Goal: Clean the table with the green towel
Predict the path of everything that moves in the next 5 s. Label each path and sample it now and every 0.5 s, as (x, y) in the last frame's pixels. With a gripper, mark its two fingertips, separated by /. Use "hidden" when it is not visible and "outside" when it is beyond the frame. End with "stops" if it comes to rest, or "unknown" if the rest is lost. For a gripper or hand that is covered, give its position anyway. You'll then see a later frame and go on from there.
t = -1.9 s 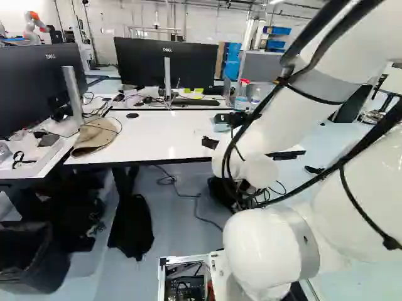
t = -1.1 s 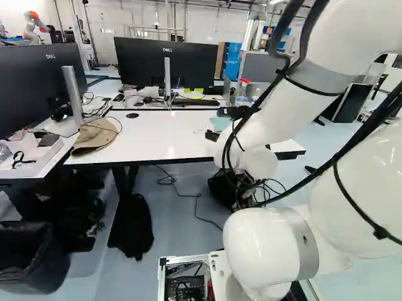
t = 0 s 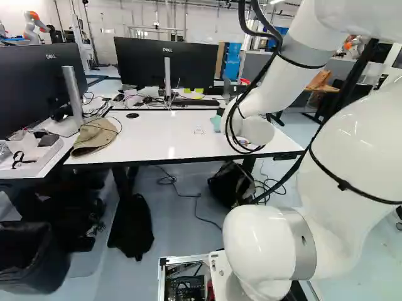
robot's right gripper: (222, 110)/(247, 112) (226, 107)/(250, 109) (225, 104)/(248, 106) (221, 105)/(243, 107) (219, 109)/(240, 111) (218, 114)/(238, 116) (217, 119)/(237, 123) (217, 123)/(236, 126) (224, 125)/(228, 125) (225, 123)/(228, 123) (225, 118)/(228, 118)

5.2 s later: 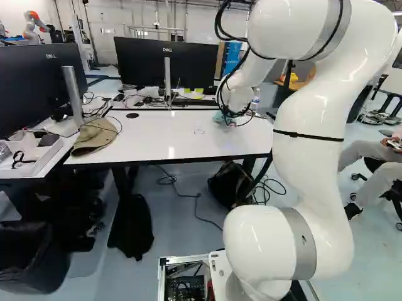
green towel: (224, 117) (221, 116) (214, 116) (206, 117) (199, 117) (197, 119) (196, 123) (196, 126) stops
robot's right gripper: (225, 116)/(228, 116) (222, 113)/(225, 114) (216, 115)/(219, 115) (208, 116)/(211, 116) (199, 116)/(203, 116) (198, 117)/(201, 117) (198, 123)/(201, 123) (198, 124)/(201, 124) (198, 125)/(201, 125) (198, 126)/(201, 126) (198, 128)/(201, 128)

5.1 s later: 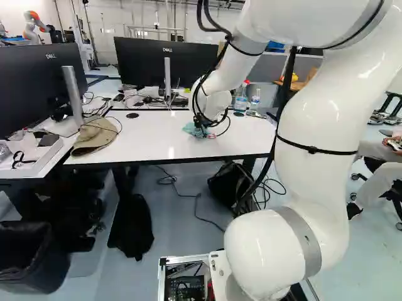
green towel: (195, 130) (195, 130) (195, 131) (201, 129) (201, 125) (202, 122) (198, 122) (193, 124) (191, 127) stops
robot's right gripper: (198, 129)/(201, 129) (198, 131)/(201, 131) (198, 134)/(201, 134) (204, 131)/(208, 131) (205, 127)/(209, 127) (205, 123)/(208, 124) (199, 122)/(202, 123) (195, 126)/(198, 126) (191, 129)/(195, 130) (191, 133)/(195, 133) (198, 131)/(201, 131)

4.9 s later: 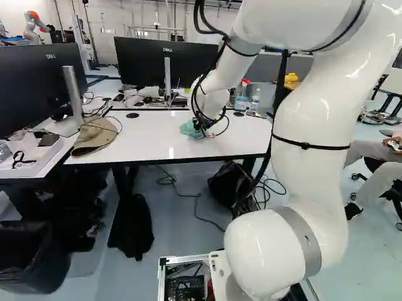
green towel: (193, 129) (193, 126) (193, 122) (190, 121) (188, 124) (191, 127) (197, 130) (205, 130) (208, 129) (213, 129) (218, 132)
robot's right gripper: (197, 132)/(201, 132) (197, 128)/(201, 128) (196, 124)/(199, 124) (193, 122)/(196, 122) (191, 125)/(194, 125) (194, 129)/(198, 129) (201, 132)/(204, 132) (209, 133)/(213, 133) (210, 129)/(214, 130) (215, 126)/(218, 126) (221, 130)/(225, 131)

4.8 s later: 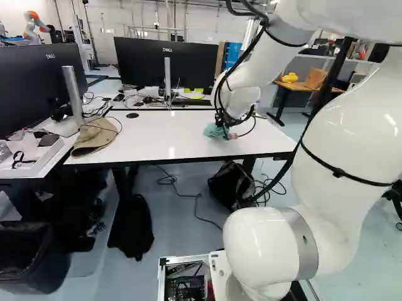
green towel: (217, 130) (221, 134) (221, 132) (215, 122) (207, 115) (198, 112) (189, 109) (180, 107) (172, 105) (165, 103) (163, 103)
robot's right gripper: (219, 128)/(222, 129) (224, 132)/(227, 133) (223, 130)/(227, 131) (217, 120)/(221, 121) (209, 112)/(212, 112) (200, 110)/(203, 110) (191, 107)/(194, 108) (182, 105)/(185, 105) (174, 103)/(177, 103) (167, 101)/(170, 101) (165, 100)/(168, 101)

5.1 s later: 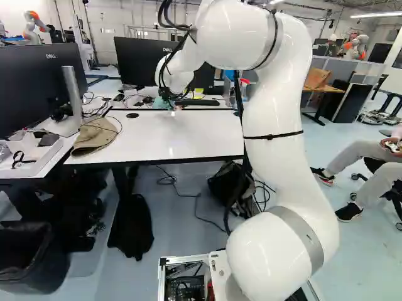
green towel: (163, 103) (164, 109) (165, 115) (163, 117) (167, 118) (171, 118) (175, 118) (180, 116) (179, 115) (176, 114) (170, 115)
robot's right gripper: (165, 101)/(168, 101) (166, 106)/(169, 106) (166, 112)/(169, 112) (166, 117)/(169, 117) (166, 118)/(169, 118) (172, 119)/(175, 119) (179, 119)/(182, 119) (186, 118)/(188, 118) (183, 115)/(186, 115) (177, 113)/(180, 113) (171, 115)/(174, 115)

